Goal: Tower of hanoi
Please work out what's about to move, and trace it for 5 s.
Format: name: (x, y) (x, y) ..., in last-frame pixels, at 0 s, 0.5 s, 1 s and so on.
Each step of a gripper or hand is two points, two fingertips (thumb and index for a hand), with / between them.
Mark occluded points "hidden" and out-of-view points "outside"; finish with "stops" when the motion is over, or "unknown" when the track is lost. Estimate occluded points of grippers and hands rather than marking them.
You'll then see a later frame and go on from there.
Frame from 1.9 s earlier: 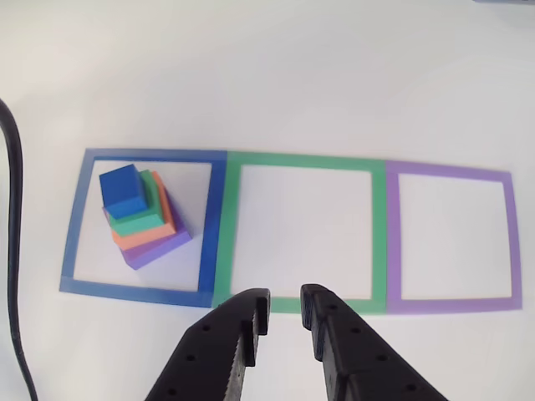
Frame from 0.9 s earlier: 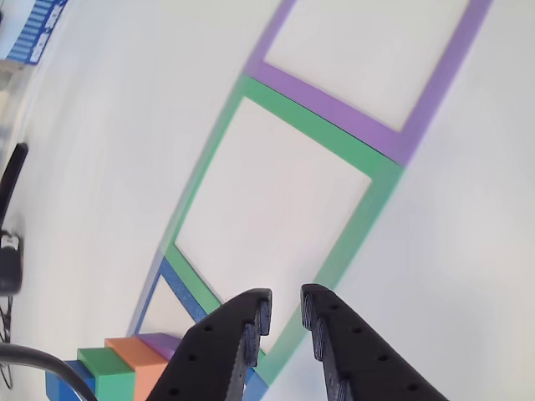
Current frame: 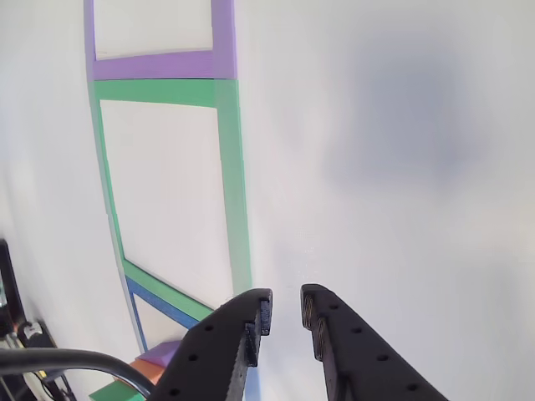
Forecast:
green cube: (117, 395) (127, 399) (128, 399) (128, 399) (128, 399) (128, 399) (128, 399) (126, 398) (127, 398) (129, 399) hidden

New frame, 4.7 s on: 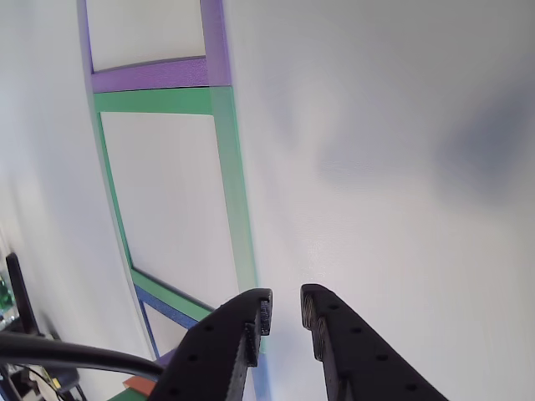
green cube: (129, 399) hidden hidden hidden (7, 172) (11, 16) (12, 11) (14, 6) stops
orange cube: (147, 383) (147, 383) hidden hidden (39, 166) (48, 21) (54, 15) (60, 9) (64, 6) stops
large purple cube: (170, 364) (170, 364) (169, 364) (143, 332) (78, 151) (94, 21) (99, 16) (104, 11) (107, 7) stops
human hand: outside (160, 396)/(137, 374) (180, 394)/(164, 368) (157, 359)/(131, 333) (99, 153)/(46, 156) (113, 3)/(46, 55) outside outside outside outside outside

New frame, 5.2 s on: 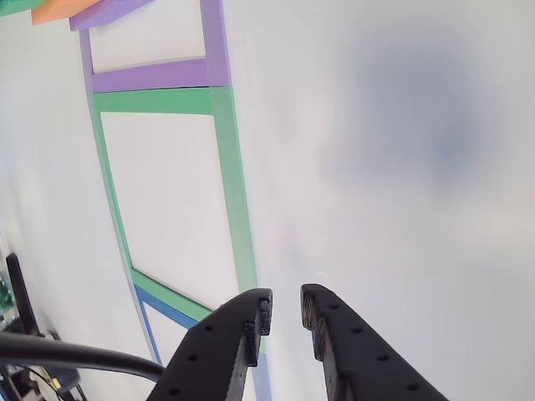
small blue cube: hidden hidden hidden hidden hidden (413, 185) (320, 120) (247, 172) (184, 243) (199, 281) (234, 291)
green cube: (15, 3) (15, 3) (15, 3) hidden hidden (415, 209) (320, 139) (251, 196) (192, 275) (206, 319) (238, 333)
orange cube: (64, 6) (64, 6) (64, 6) hidden hidden (413, 225) (316, 150) (249, 212) (193, 296) (205, 343) (233, 358)
large purple cube: (107, 7) (107, 7) (107, 7) hidden hidden (412, 238) (313, 162) (249, 228) (195, 316) (208, 365) (233, 378)
black robot gripper: (265, 291)/(308, 287) (265, 291)/(308, 287) (265, 291)/(308, 287) (265, 291)/(308, 287) (265, 291)/(308, 287) (265, 291)/(308, 287) (263, 291)/(308, 287) (169, 294)/(308, 287) (79, 297)/(308, 287) stops

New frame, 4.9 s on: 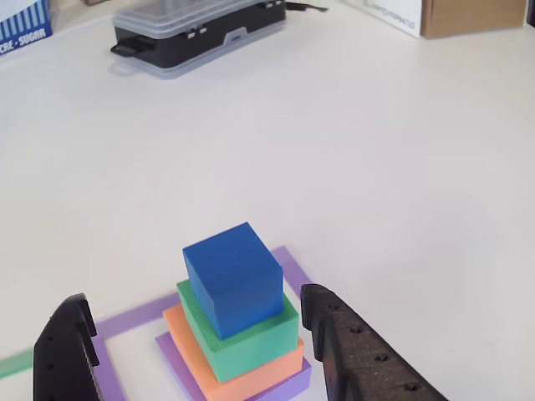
small blue cube: (234, 280) (233, 314) (236, 316) (248, 321) (258, 323) (263, 320) stops
green cube: (238, 322) (238, 356) (241, 359) (252, 364) (263, 368) (273, 371) (294, 376) hidden hidden hidden hidden
orange cube: (233, 349) (233, 377) (235, 380) (244, 384) (255, 386) (265, 389) (300, 381) (390, 324) (480, 267) (533, 232) hidden
large purple cube: (233, 371) (232, 391) (233, 393) (240, 396) (247, 398) hidden (286, 390) (376, 349) (466, 309) (522, 284) (527, 265)
black robot gripper: (79, 297)/(308, 287) (79, 297)/(308, 287) (89, 295)/(308, 287) (133, 291)/(308, 287) (194, 287)/(309, 287) (209, 287)/(311, 287) stops

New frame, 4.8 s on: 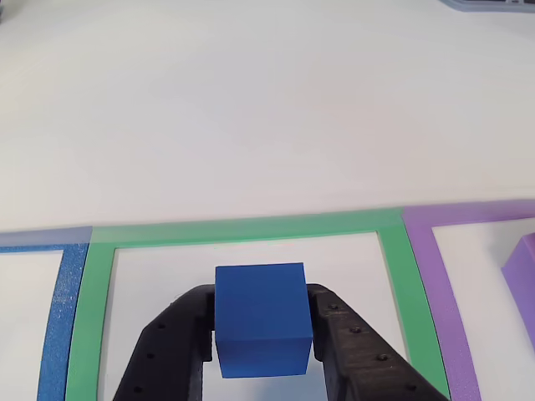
small blue cube: (263, 320) (263, 320) (263, 373) (206, 314) (135, 245) (61, 323) hidden hidden hidden hidden hidden
green cube: hidden hidden hidden (414, 181) (349, 148) (247, 186) (187, 336) (179, 306) (202, 317) (222, 321) (236, 317)
orange cube: hidden hidden (532, 307) (448, 237) (335, 159) (242, 206) (189, 354) (181, 336) (202, 346) (222, 352) (238, 353)
large purple cube: (525, 284) (530, 236) (522, 315) (434, 260) (326, 172) (240, 221) (192, 369) (186, 358) (205, 366) (222, 371) (239, 370)
black robot gripper: (209, 287)/(311, 287) (209, 287)/(311, 287) (153, 289)/(309, 287) (197, 289)/(308, 287) (182, 289)/(308, 287) (59, 301)/(308, 287) (17, 312)/(308, 287) (18, 311)/(308, 287) (38, 306)/(308, 287) (75, 299)/(309, 287) (139, 292)/(310, 287)

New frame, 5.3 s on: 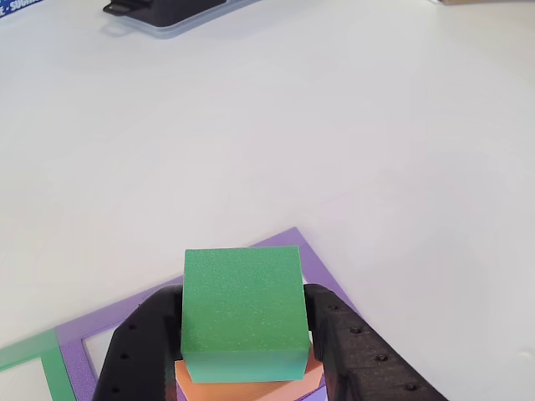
small blue cube: hidden hidden (127, 358) (233, 261) (343, 258) (452, 361) (520, 386) hidden hidden hidden (312, 174)
green cube: (245, 314) (245, 314) (245, 314) (245, 314) (245, 314) (245, 314) (245, 314) (245, 314) (244, 319) (200, 272) (128, 189)
orange cube: (248, 353) (290, 319) (347, 277) (429, 223) (478, 190) hidden hidden hidden hidden hidden (511, 169)
large purple cube: (248, 369) (277, 339) (328, 297) (412, 234) (462, 196) hidden hidden hidden hidden hidden (492, 175)
black robot gripper: (177, 287)/(310, 287) (177, 287)/(310, 287) (177, 287)/(310, 287) (177, 287)/(310, 287) (177, 287)/(310, 287) (177, 287)/(310, 287) (177, 287)/(310, 287) (177, 287)/(310, 287) (147, 289)/(309, 287) (166, 290)/(308, 287) (232, 289)/(308, 287)

